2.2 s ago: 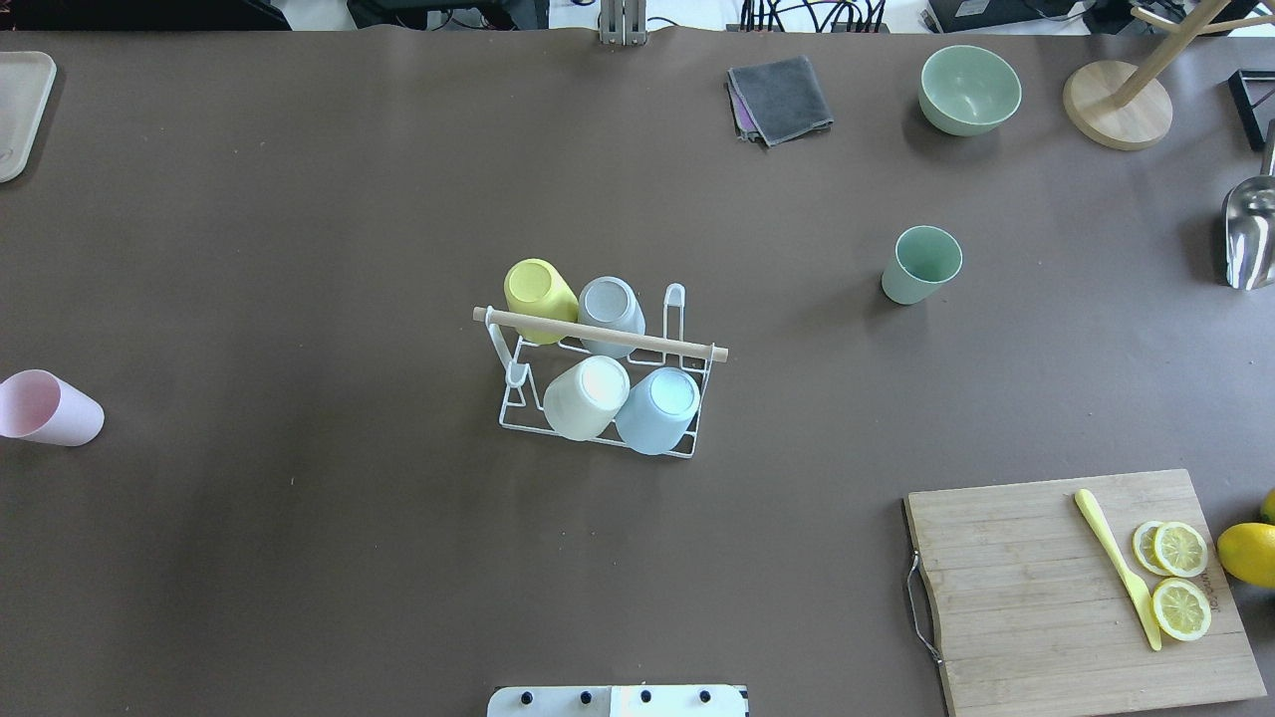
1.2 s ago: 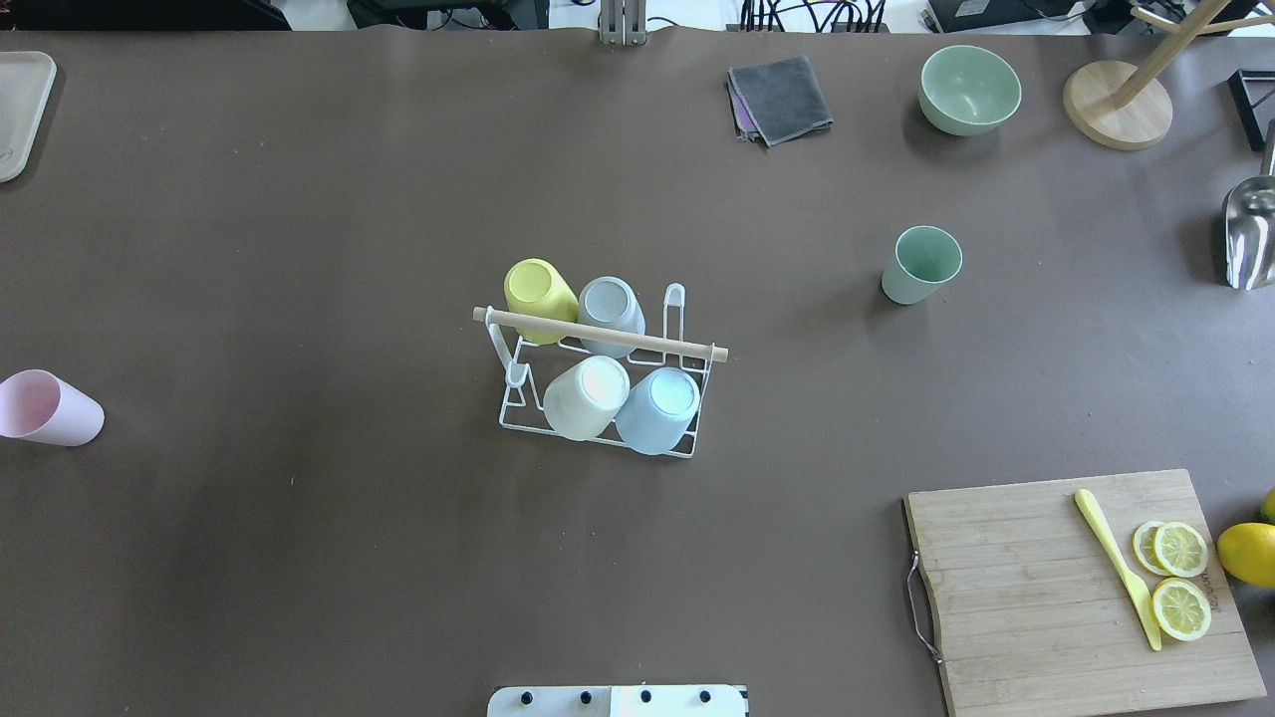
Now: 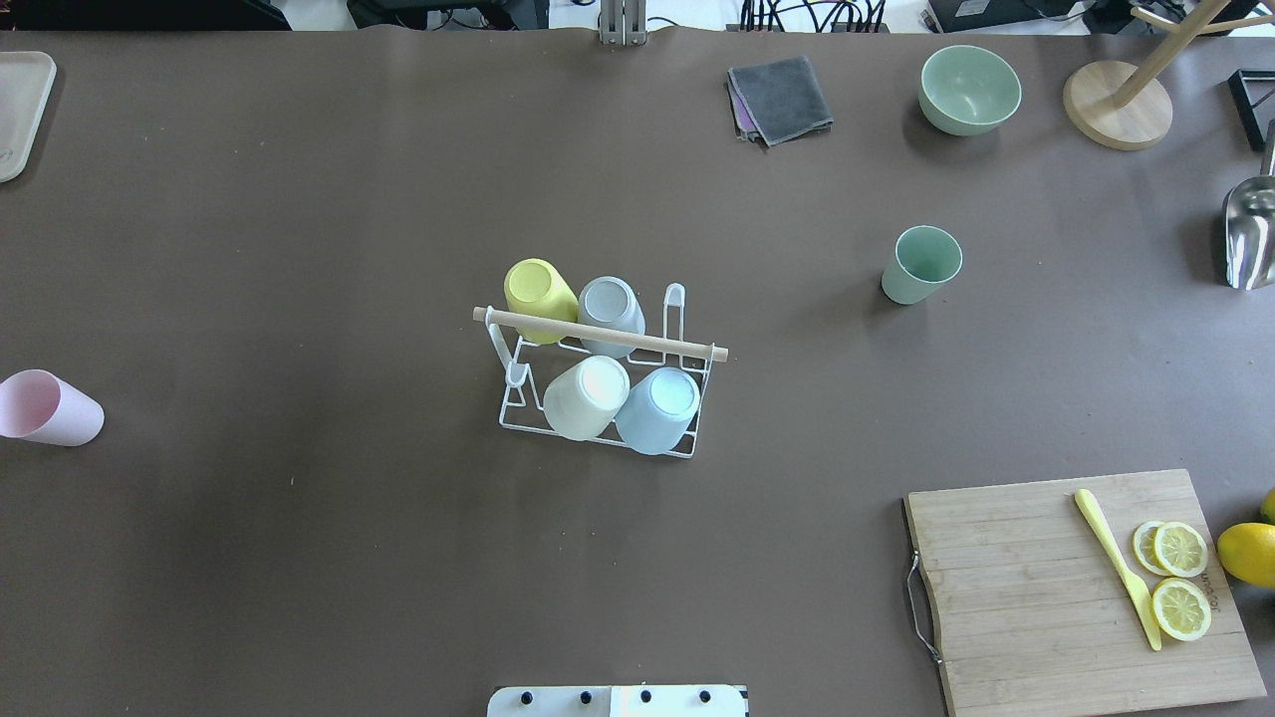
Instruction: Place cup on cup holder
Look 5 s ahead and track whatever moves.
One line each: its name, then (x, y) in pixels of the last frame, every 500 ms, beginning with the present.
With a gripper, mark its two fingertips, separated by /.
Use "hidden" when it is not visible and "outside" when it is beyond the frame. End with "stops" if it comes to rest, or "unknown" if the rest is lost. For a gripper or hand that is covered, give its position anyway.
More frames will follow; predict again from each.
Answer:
robot's left gripper: outside outside outside outside outside outside outside/(25, 178) outside/(77, 230) (25, 249)/(107, 278) (34, 285)/(107, 321) (18, 326)/(88, 363)
robot's right gripper: outside outside outside outside (1246, 256)/outside (1127, 232)/(1203, 211) (1010, 212)/(1085, 197) (918, 163)/(989, 149) (892, 187)/(953, 168) (880, 209)/(941, 195) (867, 234)/(930, 225)

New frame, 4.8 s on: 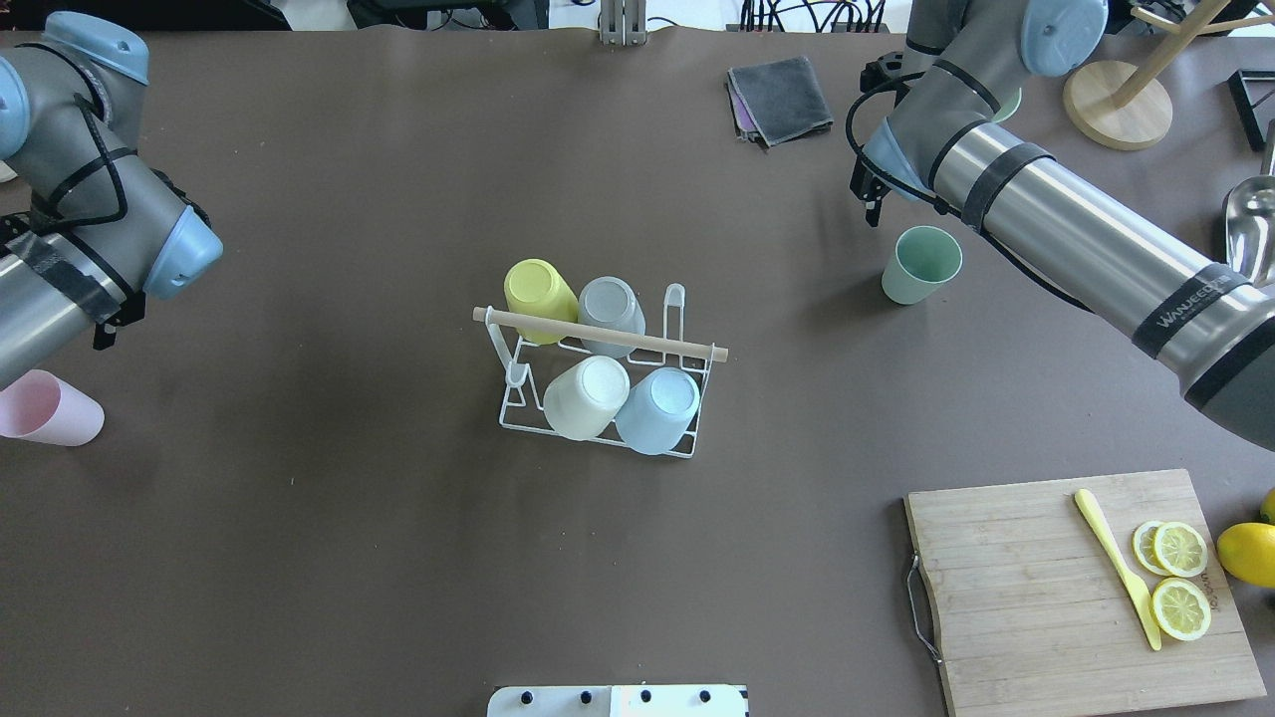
pink cup: (50, 408) (50, 408) (50, 408) (50, 408) (50, 408) (50, 408) (49, 405) (54, 383) (132, 314) (196, 259) (236, 275)
mint green cup: (920, 265) (920, 265) (922, 265) (924, 265) (926, 265) (938, 228) (928, 174) (904, 112) (889, 85) (880, 65) (887, 52)
robot's left gripper: (26, 309)/(97, 345) (8, 335)/(77, 375) (17, 342)/(74, 390) (23, 349)/(66, 400) (21, 368)/(65, 416) (8, 391)/(57, 434) outside/(45, 441) (3, 381)/(42, 411) (106, 299)/(142, 324) (178, 265)/(214, 283) (238, 290)/(272, 313)
robot's right gripper: (873, 226)/(936, 215) (862, 259)/(926, 251) (868, 276)/(934, 266) (878, 285)/(944, 273) (884, 291)/(945, 278) (901, 257)/(951, 248) (887, 202)/(938, 193) (854, 131)/(904, 120) (821, 77)/(868, 67) (828, 62)/(871, 51) (842, 43)/(883, 25)

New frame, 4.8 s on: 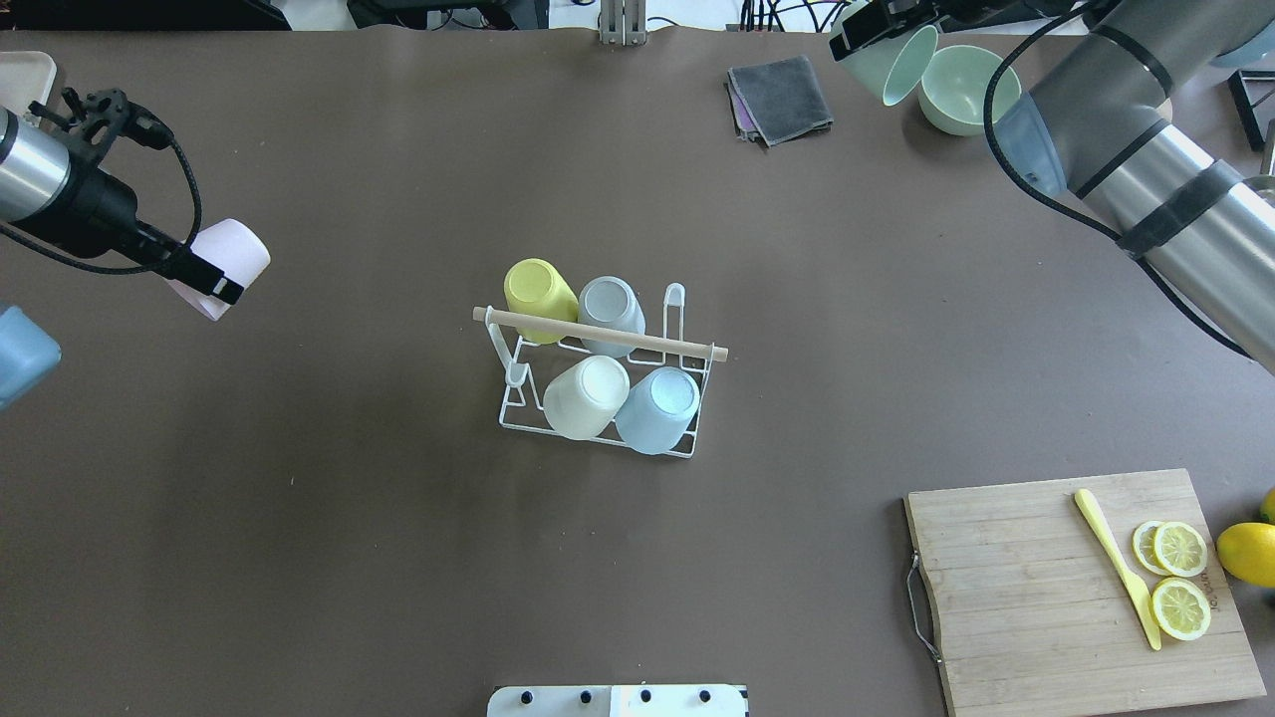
pink cup: (221, 267) (259, 289) (315, 312) (373, 335) (427, 347) (464, 340) (485, 330) (499, 328) (504, 331) (504, 335) (506, 359)
mint green cup: (889, 56) (885, 45) (818, 98) (744, 159) (690, 214) (668, 240) (653, 256) (653, 270) (661, 279) (666, 292) (673, 305)
robot's left gripper: (204, 276)/(240, 297) (262, 299)/(294, 326) (337, 310)/(367, 347) (389, 335)/(427, 373) (419, 334)/(470, 373) (464, 327)/(517, 363) (475, 314)/(529, 347) (488, 314)/(541, 344) (492, 319)/(545, 348) (492, 324)/(544, 353) (478, 324)/(546, 363)
robot's right gripper: (836, 53)/(878, 38) (838, 41)/(878, 21) (764, 82)/(802, 59) (692, 144)/(728, 121) (655, 216)/(685, 185) (634, 232)/(662, 196) (616, 259)/(643, 222) (617, 272)/(643, 234) (628, 279)/(653, 242) (634, 285)/(659, 248) (645, 271)/(679, 221)

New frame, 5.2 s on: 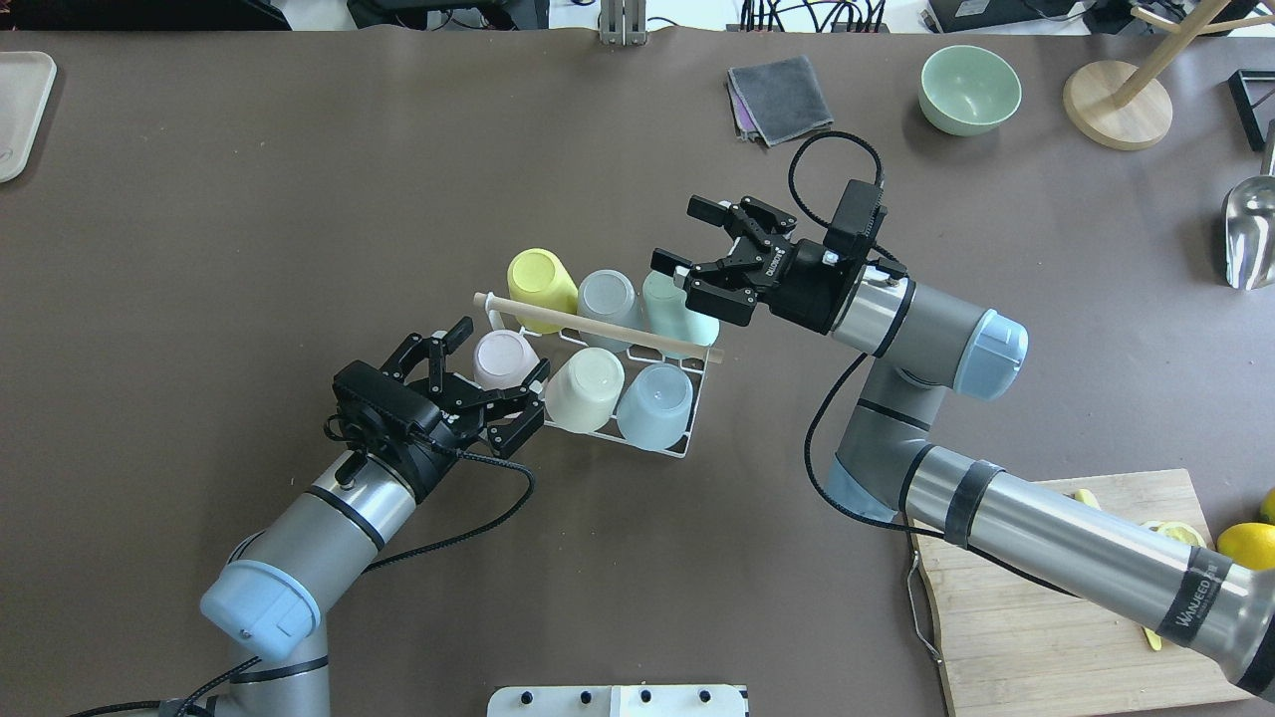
robot's left gripper: (475, 322)/(545, 362) (427, 319)/(500, 361) (300, 264)/(368, 313) (37, 218)/(111, 243) outside outside outside outside outside outside outside
robot's right gripper: (652, 252)/(687, 203) (655, 178)/(700, 134) (625, 72)/(700, 38) (744, 80)/(829, 51) (966, 142)/(1059, 121) (1179, 217)/(1269, 183) outside outside outside outside outside

